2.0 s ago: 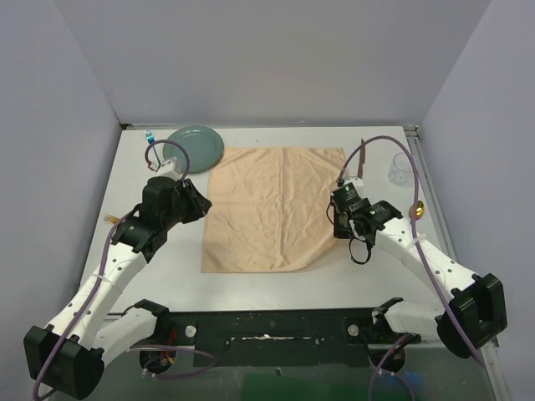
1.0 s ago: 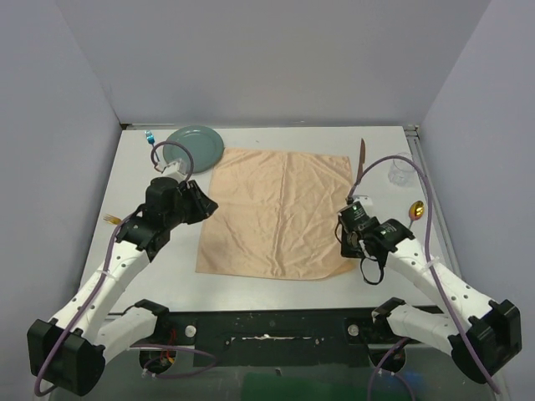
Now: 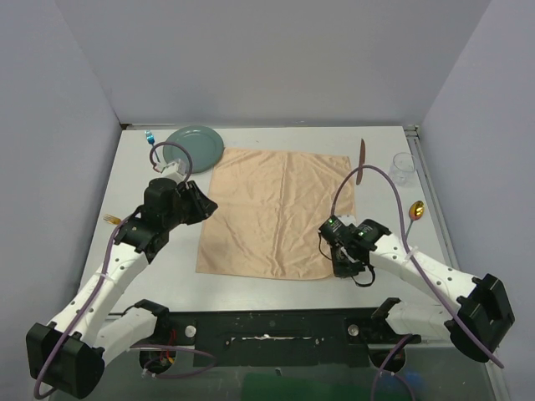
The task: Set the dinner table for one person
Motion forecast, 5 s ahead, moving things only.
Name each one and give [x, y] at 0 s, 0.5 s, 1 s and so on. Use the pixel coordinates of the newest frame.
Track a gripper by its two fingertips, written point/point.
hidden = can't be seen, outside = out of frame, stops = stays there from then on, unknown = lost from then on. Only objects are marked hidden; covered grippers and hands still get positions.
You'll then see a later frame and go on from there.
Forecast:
robot's left gripper: [210, 206]/[216, 204] [210, 205]/[215, 203] [209, 207]/[215, 205] [209, 207]/[214, 206] [204, 208]/[210, 207] [202, 206]/[208, 205] [203, 206]/[209, 204] [204, 199]/[210, 197] [215, 190]/[221, 188] [216, 173]/[221, 171] [222, 171]/[226, 169]
robot's right gripper: [341, 276]/[343, 275] [343, 267]/[344, 267] [337, 245]/[339, 244] [339, 250]/[341, 250] [338, 273]/[340, 272] [334, 294]/[337, 293] [336, 277]/[340, 276] [337, 280]/[341, 279] [346, 209]/[354, 211] [337, 179]/[338, 179] [344, 170]/[345, 171]

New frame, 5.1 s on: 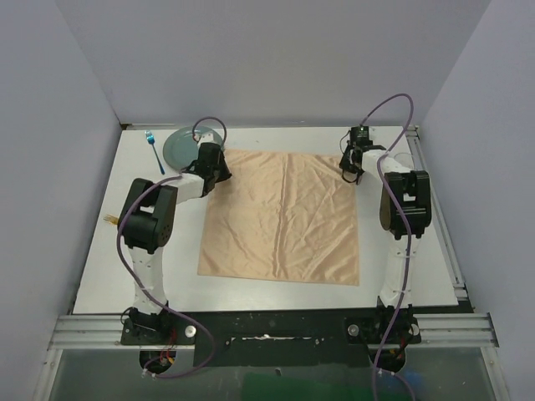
peach cloth placemat: [279, 218] [282, 214] [286, 210] [289, 208] [289, 211] [288, 211] [288, 211] [288, 211] [288, 211] [288, 211] [283, 209]
robot's left gripper: [223, 171]/[227, 170] [227, 166]/[231, 165] [227, 166]/[231, 165] [225, 170]/[228, 169] [220, 171]/[223, 170] [218, 158]/[221, 157] [207, 167]/[210, 165] [213, 187]/[215, 186] [221, 198]/[223, 196] [224, 204]/[226, 203] [216, 205]/[219, 203]
robot's right gripper: [344, 168]/[345, 169] [344, 158]/[346, 159] [345, 154]/[346, 154] [344, 154]/[345, 154] [343, 161]/[344, 161] [340, 154]/[347, 156] [337, 162]/[341, 164] [324, 166]/[329, 167] [332, 182]/[337, 183] [333, 196]/[338, 197] [327, 194]/[333, 195]

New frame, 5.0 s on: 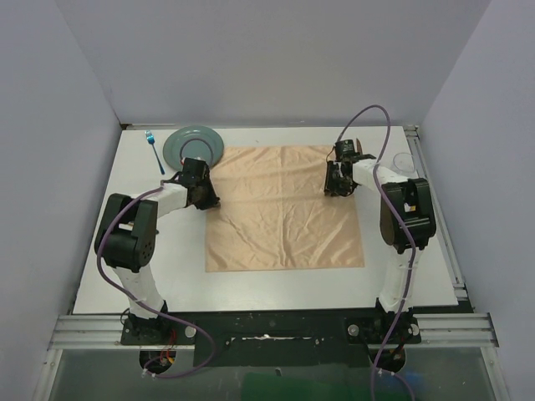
peach cloth placemat: [283, 209] [278, 211] stops
robot's left gripper: [215, 205]/[218, 204] [210, 207]/[213, 206] [206, 208]/[210, 207] [201, 210]/[213, 206] [202, 189]/[216, 184] [200, 189]/[213, 184] [196, 186]/[209, 181] [191, 185]/[205, 179] [157, 165]/[160, 154] [167, 163]/[166, 154] [162, 171]/[165, 161]
robot's right gripper: [326, 194]/[332, 194] [323, 197]/[329, 198] [325, 202]/[331, 202] [326, 189]/[333, 189] [331, 182]/[338, 182] [333, 190]/[339, 191] [334, 185]/[340, 186] [328, 167]/[339, 170] [300, 152]/[302, 155] [280, 146]/[281, 149] [278, 157]/[279, 161]

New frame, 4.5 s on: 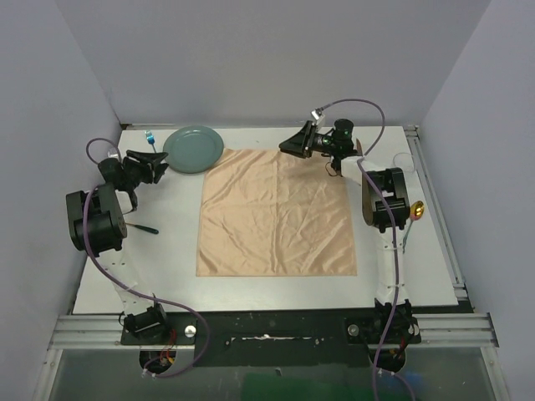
robot's left gripper: [166, 163]/[166, 153] [163, 171]/[165, 162] [170, 176]/[172, 168] [174, 174]/[176, 169] [176, 171]/[177, 168] [178, 170]/[178, 166] [182, 169]/[182, 165] [184, 165]/[184, 164] [185, 166]/[185, 164] [182, 161]/[182, 159] [179, 161]/[179, 159]
robot's right gripper: [280, 147]/[281, 149] [278, 158]/[279, 161] [280, 162]/[282, 166] [281, 163]/[282, 166] [282, 162]/[283, 166] [282, 163]/[283, 166] stops

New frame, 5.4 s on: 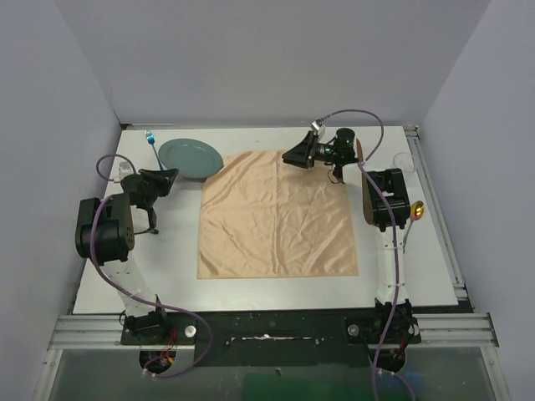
teal round plate: [191, 159] [194, 164] [200, 169] [207, 174] [211, 177] [214, 178] [219, 178] stops
robot's left gripper: [175, 170]/[176, 169] [176, 172]/[176, 171] [185, 184]/[185, 183] [192, 192]/[192, 191] [192, 193]/[192, 191] [194, 194]/[194, 193] stops
robot's right gripper: [282, 157]/[283, 161] [270, 159]/[270, 161] [245, 168]/[246, 170] [236, 173]/[237, 175] [245, 171]/[247, 172] [247, 170]/[250, 171] [248, 170]/[251, 171] [250, 170]/[253, 171] [256, 165]/[258, 167] [254, 148]/[255, 149] [250, 158]/[252, 160]

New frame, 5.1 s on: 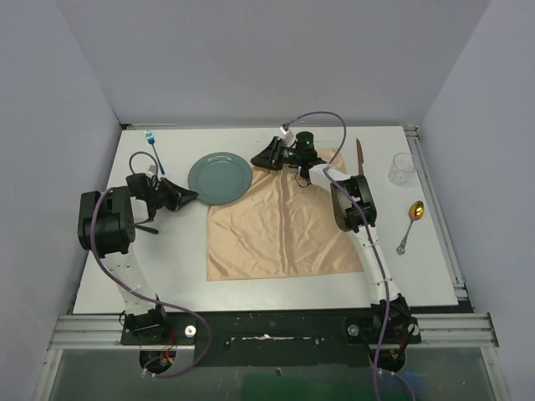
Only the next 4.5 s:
peach cloth placemat: [284, 216] [284, 215] [285, 215] [286, 216] [286, 216] [287, 217] [294, 226] stops
teal round plate: [220, 178] [224, 176] [221, 167] [219, 157] [229, 166] [250, 191] [265, 213] [260, 215] stops
robot's left gripper: [196, 195]/[197, 194] [200, 192]/[200, 190] [200, 191]/[201, 190] [193, 170]/[194, 169] [196, 169]/[197, 168] [228, 187]/[229, 187] [236, 207]/[237, 206] [228, 214]/[229, 213] stops
robot's right gripper: [250, 161]/[252, 163] [250, 167]/[252, 168] [251, 168]/[252, 168] [248, 158]/[249, 158] [255, 166]/[256, 166] [258, 199]/[259, 199] [259, 200]/[260, 199] [286, 217]/[288, 217] [292, 212]/[296, 212] [288, 210]/[289, 210]

